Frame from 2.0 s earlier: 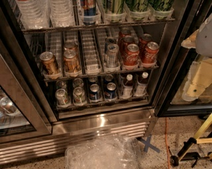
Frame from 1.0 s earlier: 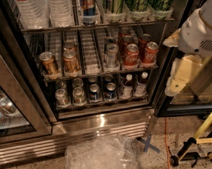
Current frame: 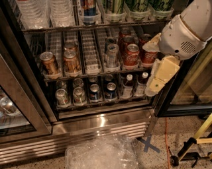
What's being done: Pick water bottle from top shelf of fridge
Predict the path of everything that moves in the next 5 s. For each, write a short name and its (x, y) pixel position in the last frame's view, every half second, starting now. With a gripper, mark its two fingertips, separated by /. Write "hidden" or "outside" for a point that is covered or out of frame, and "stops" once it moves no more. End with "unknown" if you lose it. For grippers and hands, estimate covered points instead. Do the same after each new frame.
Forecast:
robot gripper with yellow fingers: (143, 48)/(149, 94) (118, 46)/(123, 97) (84, 43)/(88, 97) (61, 43)/(64, 97) (50, 44)/(55, 102) (36, 46)/(39, 110) (18, 53)/(10, 123) (0, 67)/(0, 146) (0, 70)/(0, 149) (0, 65)/(0, 139) (0, 59)/(0, 120)

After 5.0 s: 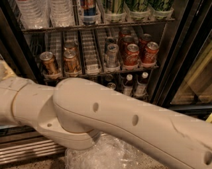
robot gripper with yellow fingers: (0, 59)/(0, 120) (34, 53)/(0, 102) (44, 46)/(0, 96) (35, 41)/(0, 83) (40, 44)/(0, 76) (41, 39)/(0, 69) (46, 26)/(0, 48) (45, 11)/(0, 30) (35, 0)/(0, 15) (22, 0)/(0, 9) (17, 0)/(0, 3)

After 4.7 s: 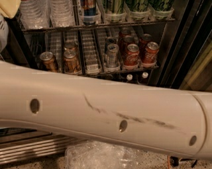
robot gripper with yellow fingers: (18, 0)/(0, 7) (16, 0)/(0, 2) (17, 0)/(0, 0) (25, 0)/(0, 0) (28, 0)/(0, 2) (29, 0)/(0, 4) (31, 1)/(0, 7) (33, 2)/(0, 9) (37, 1)/(0, 5) (41, 0)/(0, 1) (44, 0)/(0, 0)

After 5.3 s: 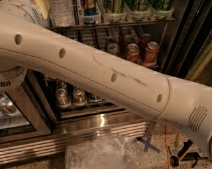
robot gripper with yellow fingers: (46, 0)/(0, 0) (49, 0)/(7, 0) (48, 0)/(12, 0) (46, 1)/(16, 1) (42, 3)/(21, 5) (40, 4)/(22, 6) (38, 3)/(20, 5) (35, 0)/(16, 0) (35, 0)/(16, 0) (30, 0)/(11, 0) (26, 0)/(6, 0)

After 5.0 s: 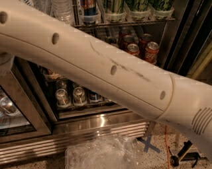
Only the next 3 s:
clear plastic water bottle: hidden hidden (1, 12) (6, 23) (18, 29) (33, 31) (48, 34)
robot gripper with yellow fingers: (26, 0)/(6, 0) (21, 8)/(2, 10) (11, 22)/(0, 24) (23, 33)/(0, 36) (36, 39)/(9, 42) (50, 42)/(24, 44) (64, 44)/(38, 47)

